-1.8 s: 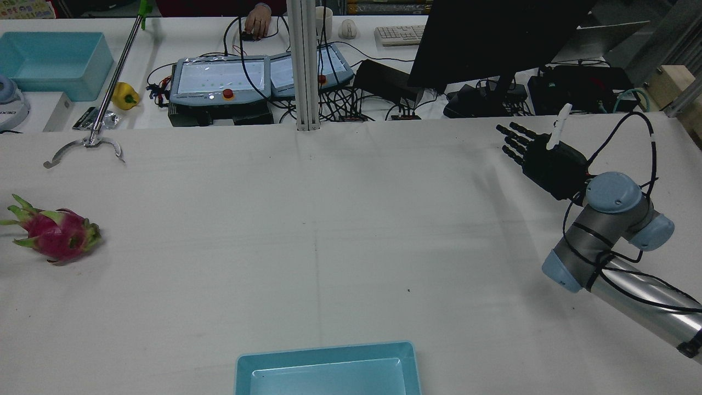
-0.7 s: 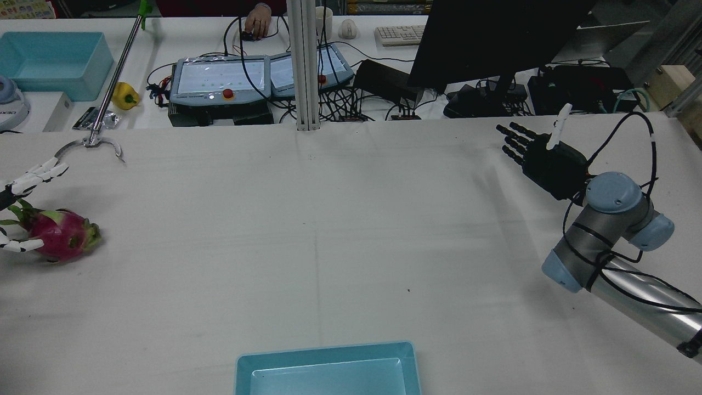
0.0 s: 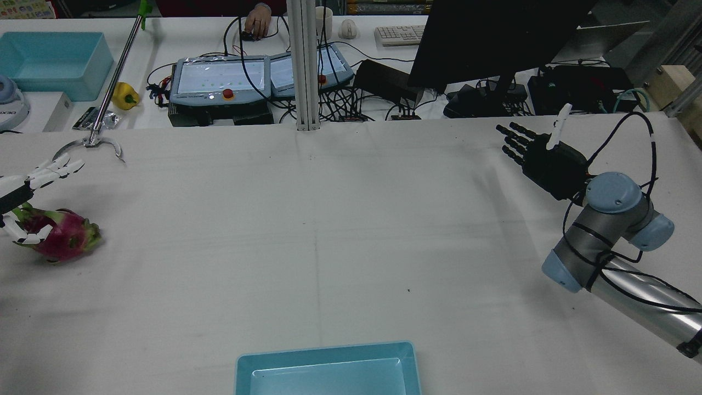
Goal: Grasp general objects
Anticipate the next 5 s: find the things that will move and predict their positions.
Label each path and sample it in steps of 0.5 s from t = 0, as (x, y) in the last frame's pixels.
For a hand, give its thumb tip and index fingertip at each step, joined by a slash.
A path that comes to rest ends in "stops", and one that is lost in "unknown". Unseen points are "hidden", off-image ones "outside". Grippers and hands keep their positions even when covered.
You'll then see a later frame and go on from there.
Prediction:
left robot hand: (50, 227)/(83, 162) (57, 234)/(88, 166) (62, 240)/(91, 167) (69, 256)/(100, 177) (73, 266)/(104, 181) (66, 258)/(93, 171) (63, 260)/(90, 175) (64, 260)/(91, 180) (65, 260)/(93, 185) (67, 258)/(96, 187) (70, 255)/(100, 186)

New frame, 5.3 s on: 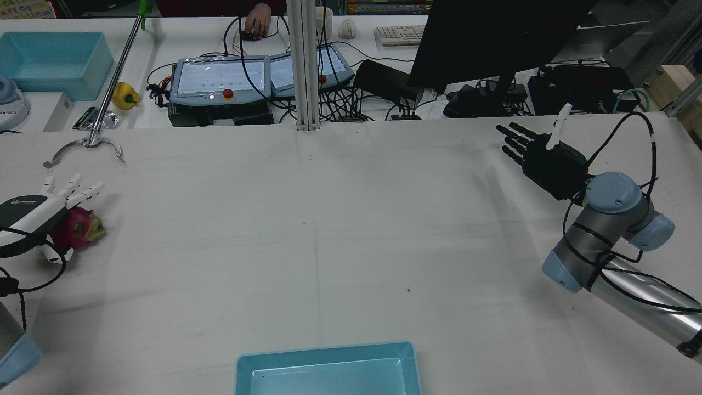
pink dragon fruit: (67, 230) (67, 231) (68, 230) (65, 222) (70, 218) (74, 217) (78, 225) (82, 233) (118, 256) (163, 285) (214, 316)
left robot hand: (71, 253)/(103, 185) (58, 260)/(89, 208) (73, 254)/(83, 206) (78, 245)/(76, 197) (84, 241)/(81, 190) (87, 241)/(87, 187) (84, 256)/(100, 199) (82, 271)/(112, 210) (113, 296)/(149, 234) (156, 326)/(193, 261) (202, 356)/(244, 291)

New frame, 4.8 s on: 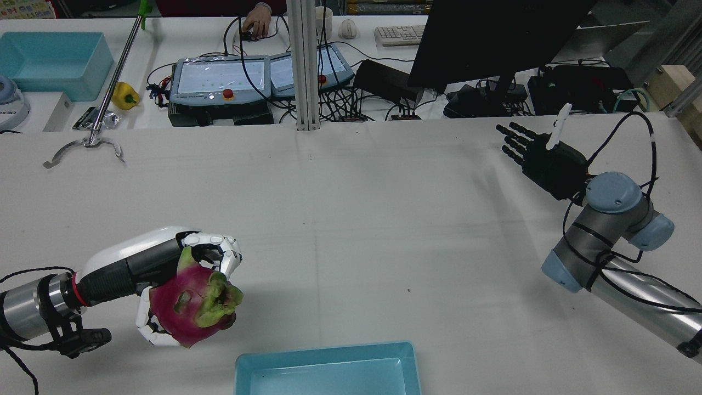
pink dragon fruit: (194, 302) (236, 331) (279, 355) (301, 367) (321, 379) (338, 385) (355, 391) (370, 394) hidden hidden hidden
left robot hand: (183, 341)/(223, 276) (222, 371)/(266, 306) (261, 393)/(311, 333) (274, 394)/(334, 349) (286, 394)/(356, 365) (290, 394)/(373, 354) (293, 394)/(390, 338) (288, 390)/(393, 318) (244, 359)/(328, 281) (199, 328)/(263, 244) (175, 312)/(229, 225)

